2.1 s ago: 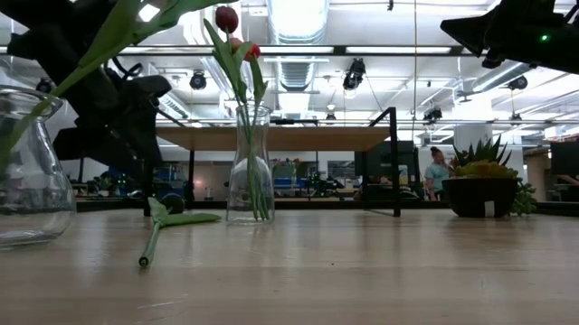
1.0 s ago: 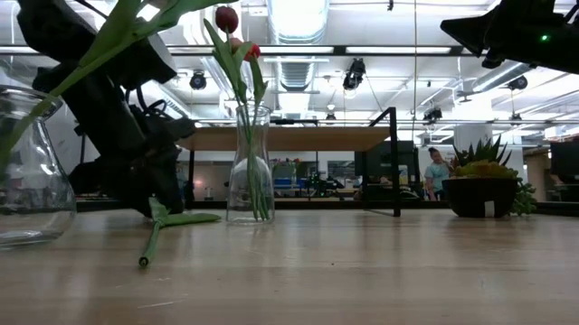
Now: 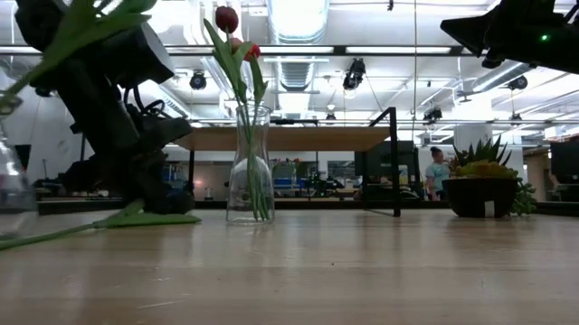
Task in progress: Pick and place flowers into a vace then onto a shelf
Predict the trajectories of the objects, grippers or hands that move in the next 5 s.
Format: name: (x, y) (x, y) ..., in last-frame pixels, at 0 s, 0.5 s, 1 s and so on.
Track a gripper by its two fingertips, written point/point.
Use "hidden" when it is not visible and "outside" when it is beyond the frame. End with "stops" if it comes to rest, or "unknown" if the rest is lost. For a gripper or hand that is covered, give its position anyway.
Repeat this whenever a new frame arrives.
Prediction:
dark tulip with green stem: (109, 219) (116, 202) (131, 149) (127, 114) (131, 97) (132, 82) (132, 65) (160, 46) (178, 20) (174, 10) (171, 2)
red tulip with green leaves: (71, 43) (61, 38) stops
robot's left gripper: (167, 206)/(168, 205) (178, 186)/(178, 186) (191, 127)/(191, 127) (190, 86)/(190, 86) (198, 63)/(198, 63) (194, 42)/(194, 42) (194, 24)/(194, 24) outside outside outside outside

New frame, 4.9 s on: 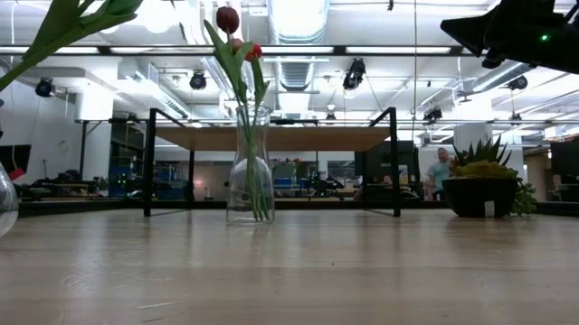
dark tulip with green stem: (171, 2) hidden (16, 9) hidden hidden (12, 13) (25, 22) (48, 29) (59, 28) (44, 26) (26, 16)

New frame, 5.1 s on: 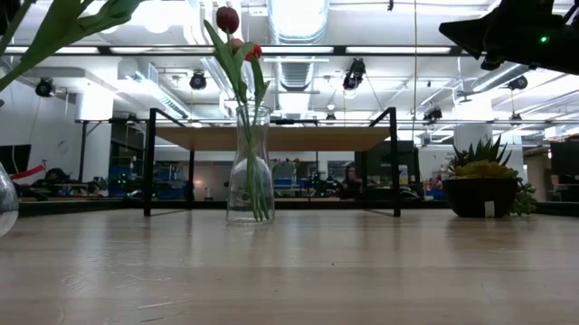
dark tulip with green stem: (23, 14) (29, 16) (35, 19) stops
robot's left gripper: outside outside outside outside outside (96, 11)/outside (98, 7)/outside (98, 10)/outside stops
robot's right gripper: (439, 28)/(439, 28) (439, 28)/(439, 28) (439, 28)/(439, 28) (439, 28)/(439, 28) (439, 28)/(439, 28) (430, 41)/(430, 41) (399, 64)/(397, 74) (375, 70)/(363, 88) (301, 106)/(299, 120) (252, 115)/(256, 127) (227, 126)/(236, 136)

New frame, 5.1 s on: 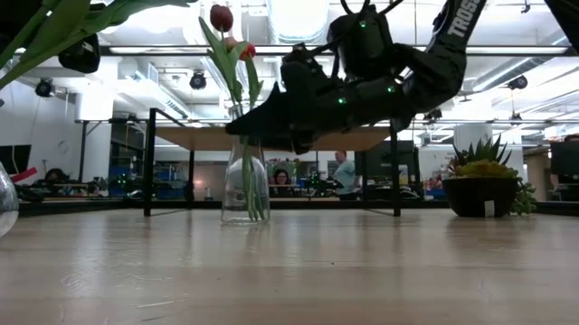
tall glass vase with three tulips: (242, 135) (242, 135) (249, 122) (282, 56) (318, 31) (326, 51) (333, 69) (333, 74) (333, 78) stops
robot's right gripper: (227, 127)/(235, 136) (232, 118)/(238, 126) (234, 111)/(240, 120) (271, 31)/(273, 44) (312, 21)/(316, 29) (317, 69)/(324, 73) (318, 71)/(325, 76) (318, 69)/(328, 76) (347, 50)/(355, 61) (418, 31)/(407, 52) (452, 42)/(438, 59)

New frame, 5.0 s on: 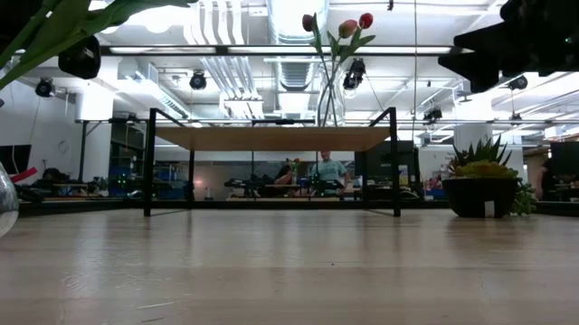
dark tulip with green stem: (36, 20) (36, 20) (36, 20) (36, 20) (36, 20) (36, 20) (36, 20) (36, 20) (45, 26) (54, 32) (63, 33)
red tulip with green leaves: (69, 35) (69, 35) (69, 35) (69, 35) (69, 35) (69, 35) (69, 35) (69, 35) (75, 39) (84, 42) (95, 45)
robot's left gripper: (102, 18)/outside (118, 31)/outside (85, 59)/(50, 16) outside outside outside outside outside outside (32, 160)/outside (28, 161)/outside

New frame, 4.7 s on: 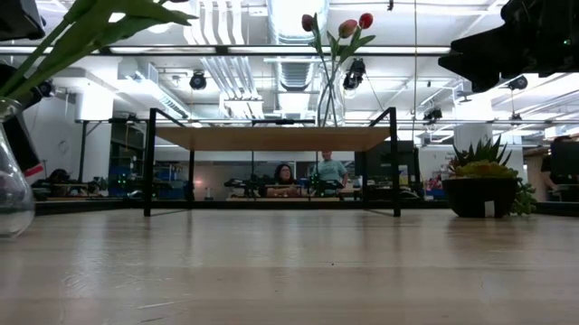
dark tulip with green stem: (56, 32) (70, 34) (112, 31) (118, 28) (149, 28) (187, 30) (226, 32) (234, 41) (235, 47) (237, 50) (251, 60)
round glass vase: (10, 172) (10, 164) (16, 116) (57, 84) (110, 76) (163, 72) (217, 68) (222, 97) (218, 106) (215, 108) (212, 109)
red tulip with green leaves: (87, 43) (101, 46) (137, 44) (138, 32) (164, 28) (199, 28) (233, 27) (243, 41) (246, 46) (248, 51) (254, 66)
robot's left gripper: (34, 160)/outside (25, 156)/outside (52, 98)/(34, 86) (94, 72)/(84, 64) (136, 49)/(137, 41) (198, 27)/(202, 23) (220, 45)/(226, 42) (221, 75)/(228, 72) (219, 83)/(225, 80) (216, 88)/(223, 85) (215, 90)/(223, 87)

